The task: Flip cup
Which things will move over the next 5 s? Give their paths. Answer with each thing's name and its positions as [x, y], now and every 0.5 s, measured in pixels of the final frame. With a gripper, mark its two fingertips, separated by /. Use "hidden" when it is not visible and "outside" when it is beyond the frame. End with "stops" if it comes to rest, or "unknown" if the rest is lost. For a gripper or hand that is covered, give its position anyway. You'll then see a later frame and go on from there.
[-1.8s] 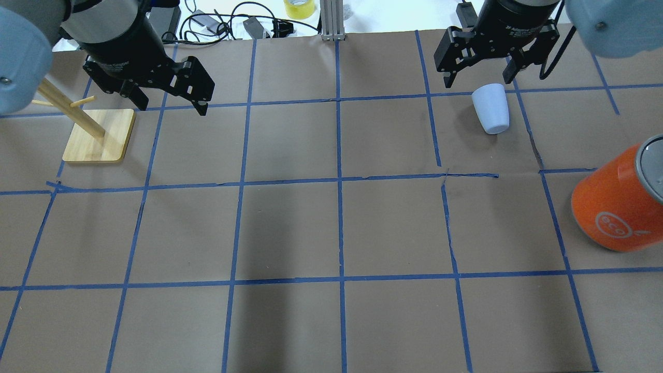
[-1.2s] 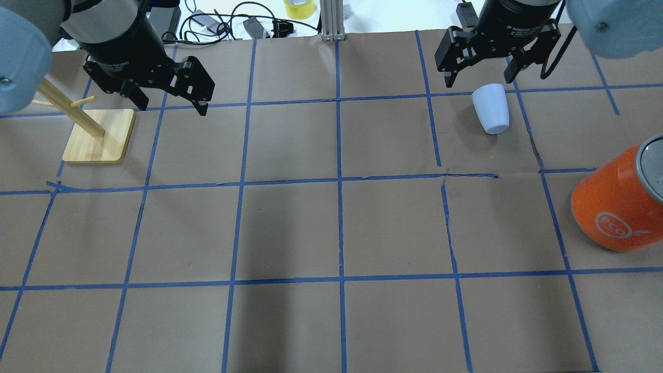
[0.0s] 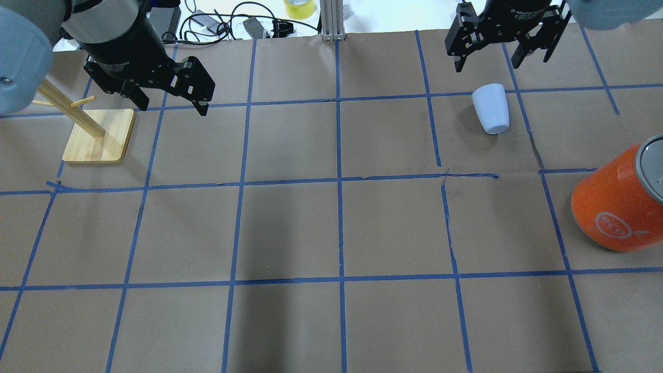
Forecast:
pale blue cup: [491, 108] [491, 108] [491, 108] [491, 108] [490, 110] [457, 106] [411, 106] [334, 124] [320, 138] [315, 147] [313, 149]
robot's right gripper: [460, 67]/[513, 63] [471, 68]/[514, 66] [474, 83]/[510, 80] [472, 102]/[506, 98] [471, 106]/[501, 102] [445, 98]/[473, 91] [363, 116]/[385, 97] [322, 137]/[332, 110] [311, 151]/[312, 122] [307, 162]/[306, 134] [303, 170]/[302, 142]

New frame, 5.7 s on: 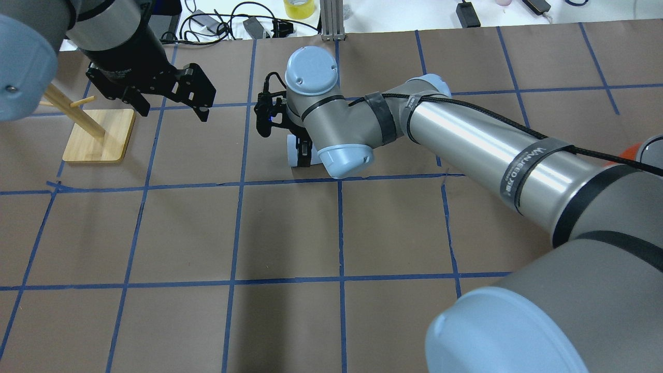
robot's left gripper: [150, 112]/[204, 116] [149, 112]/[203, 116] [146, 106]/[200, 108] [166, 108]/[211, 97] [216, 116]/[248, 99] [248, 128]/[273, 109] [268, 132]/[288, 113] [280, 142]/[297, 122] [291, 147]/[305, 125] [297, 151]/[310, 127] [302, 143]/[312, 127]
robot's right gripper: [304, 159]/[305, 124] [343, 134]/[353, 96] [417, 119]/[442, 84] [448, 108]/[496, 88] [449, 86]/[505, 82] [451, 84]/[508, 82] [451, 83]/[509, 82] [462, 91]/[521, 88] stops

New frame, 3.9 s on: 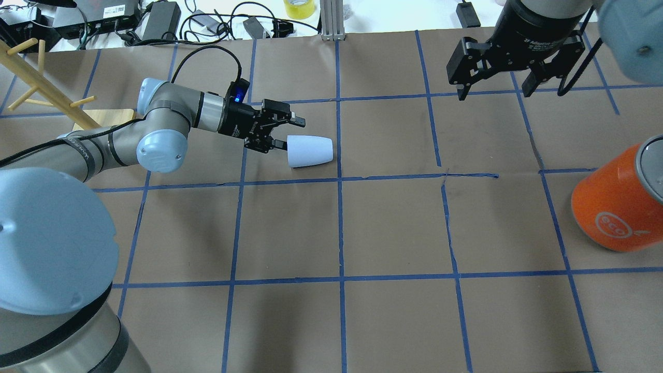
pale blue cup: [310, 151] [310, 150] [311, 148] [311, 146] [309, 139] [294, 127] [252, 123] [221, 120] [202, 117] [186, 114] [188, 115]
robot's left gripper: [290, 145]/[304, 123] [295, 151]/[309, 127] [302, 145]/[312, 127] [305, 138]/[311, 129] [307, 129]/[308, 128] [298, 110]/[299, 109] [265, 112]/[267, 111] [215, 109]/[217, 109] [195, 108]/[197, 109] [199, 112]/[201, 113] [198, 112]/[204, 114]

